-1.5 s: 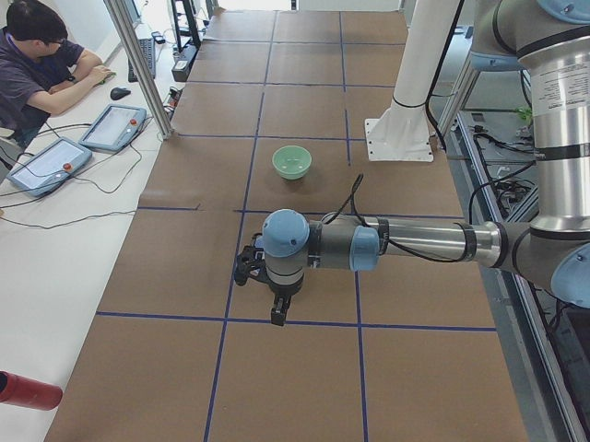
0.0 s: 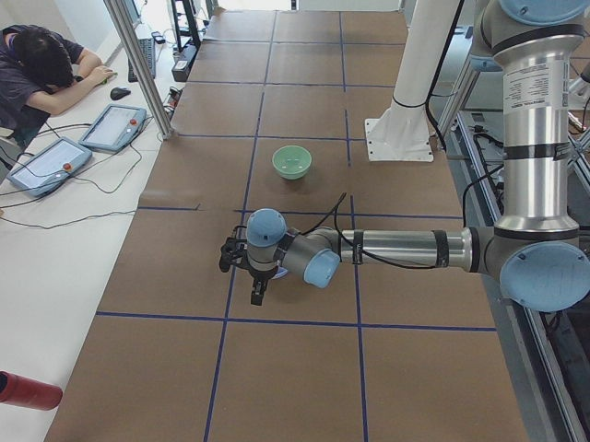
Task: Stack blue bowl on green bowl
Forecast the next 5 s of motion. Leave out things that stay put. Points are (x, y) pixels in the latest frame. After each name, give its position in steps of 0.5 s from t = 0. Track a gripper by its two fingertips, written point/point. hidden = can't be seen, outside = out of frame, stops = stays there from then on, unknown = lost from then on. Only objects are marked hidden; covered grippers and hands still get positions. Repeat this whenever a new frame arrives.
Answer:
blue bowl: (268, 262) (268, 262) (268, 259) (268, 257) (274, 218) (281, 176) (286, 150) (288, 154) (291, 157) stops
robot gripper: (256, 304)/(260, 289) (264, 296)/(266, 279) (266, 287)/(267, 275) (267, 278)/(268, 272) (278, 235)/(278, 230) (289, 189)/(288, 185) (297, 161)/(295, 158) (300, 165)/(297, 161) (302, 168)/(300, 164) stops

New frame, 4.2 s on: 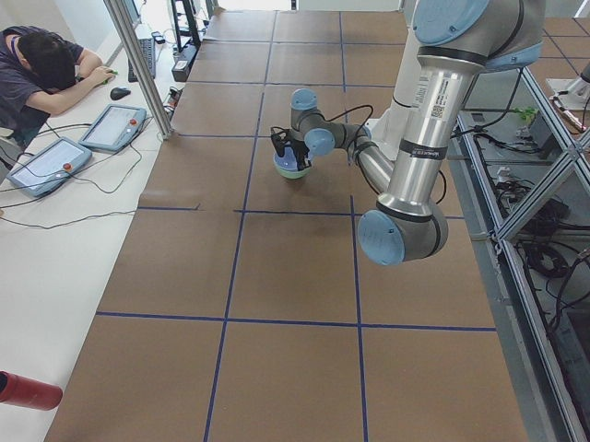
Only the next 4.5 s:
robot gripper: (303, 169)/(301, 165) (303, 170)/(299, 163) (296, 182)/(292, 173) (276, 223)/(278, 211) (280, 273)/(283, 260) (284, 323)/(288, 308) (286, 340)/(290, 325) stops

